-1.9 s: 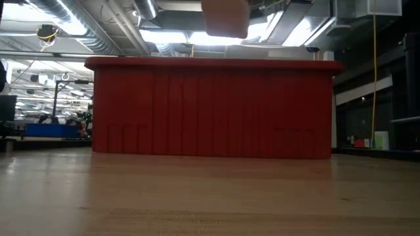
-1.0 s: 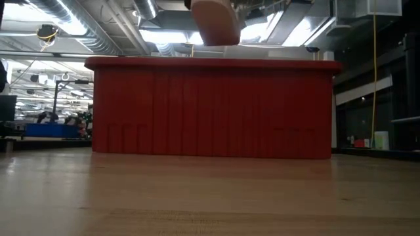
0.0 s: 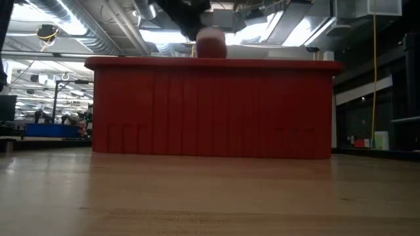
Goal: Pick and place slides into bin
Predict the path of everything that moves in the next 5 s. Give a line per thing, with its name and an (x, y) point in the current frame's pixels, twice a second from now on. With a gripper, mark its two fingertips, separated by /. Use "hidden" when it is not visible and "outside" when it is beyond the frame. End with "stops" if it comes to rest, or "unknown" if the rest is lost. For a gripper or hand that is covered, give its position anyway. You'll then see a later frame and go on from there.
left gripper: (203, 44)/(205, 47) (207, 69)/(210, 71) (192, 92)/(195, 92) (180, 109)/(184, 109) (177, 119)/(181, 120) (173, 121)/(177, 122) (173, 121)/(177, 122) (172, 121)/(179, 122) (170, 121)/(179, 122) (167, 123)/(177, 124) (165, 125)/(174, 126)
right gripper: outside (245, 18)/(247, 20) (244, 17)/(247, 19) (258, 20)/(261, 22) stops

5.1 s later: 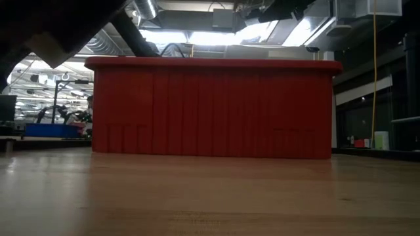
left gripper: (164, 126)/(174, 126) (170, 122)/(179, 122) (176, 119)/(184, 119) (180, 102)/(187, 103) (182, 90)/(189, 91) outside outside outside outside outside outside
right gripper: (258, 20)/(261, 22) (258, 20)/(261, 22) (258, 20)/(261, 22) (258, 20)/(261, 22) (257, 21)/(260, 23) (255, 24)/(258, 26) (253, 27)/(256, 29) (251, 27)/(253, 29) stops

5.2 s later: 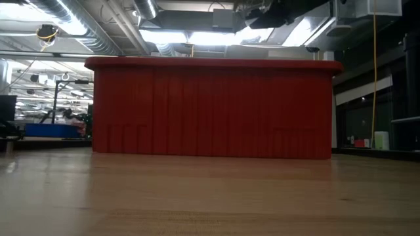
pink slide sandal: hidden hidden hidden hidden hidden hidden hidden hidden hidden (30, 72) (102, 50)

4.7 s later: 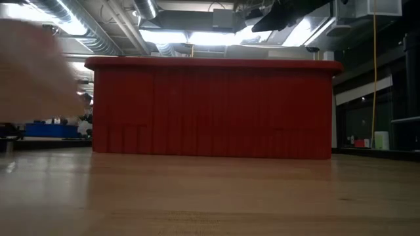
pink slide sandal: (30, 72) (150, 36) (182, 25) (210, 15) (211, 11) (200, 12) (184, 29) (174, 45) hidden hidden hidden
left gripper: outside outside outside outside outside outside outside (171, 40)/(174, 42) (175, 64)/(178, 66) (173, 87)/(177, 88) (171, 102)/(174, 103)
right gripper: (251, 30)/(253, 32) (245, 17)/(247, 19) (255, 16)/(257, 18) (262, 16)/(265, 18) (262, 16)/(265, 18) (262, 16)/(265, 18) (262, 15)/(264, 17) (258, 17)/(261, 19) (252, 27)/(255, 29) (253, 34)/(255, 36) (253, 37)/(256, 39)

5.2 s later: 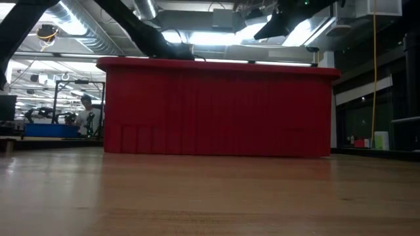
left gripper: (171, 108)/(174, 108) (169, 112)/(173, 113) (167, 112)/(174, 113) (170, 94)/(177, 95) (173, 43)/(176, 45) (148, 21)/(149, 24) (121, 12)/(118, 15) (114, 24)/(112, 26) (116, 39)/(114, 42) (118, 48)/(116, 51) (119, 49)/(117, 51)
right gripper: (253, 37)/(255, 39) (250, 42)/(253, 44) (246, 47)/(249, 49) (246, 47)/(249, 49) (244, 44)/(247, 46) (240, 32)/(243, 34) (236, 20)/(239, 22) (235, 14)/(238, 16) stops

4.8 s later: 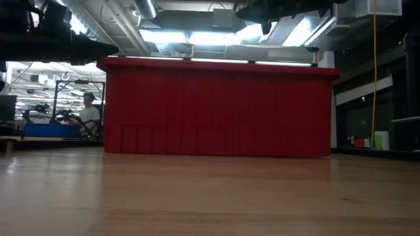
right gripper: (236, 14)/(238, 16) outside outside (327, 13)/(330, 17) (334, 28)/(336, 32) (340, 43)/(343, 47) (344, 53)/(346, 56) (335, 42)/(337, 45) (335, 41)/(337, 44) (345, 43)/(348, 46) (345, 43)/(348, 47)

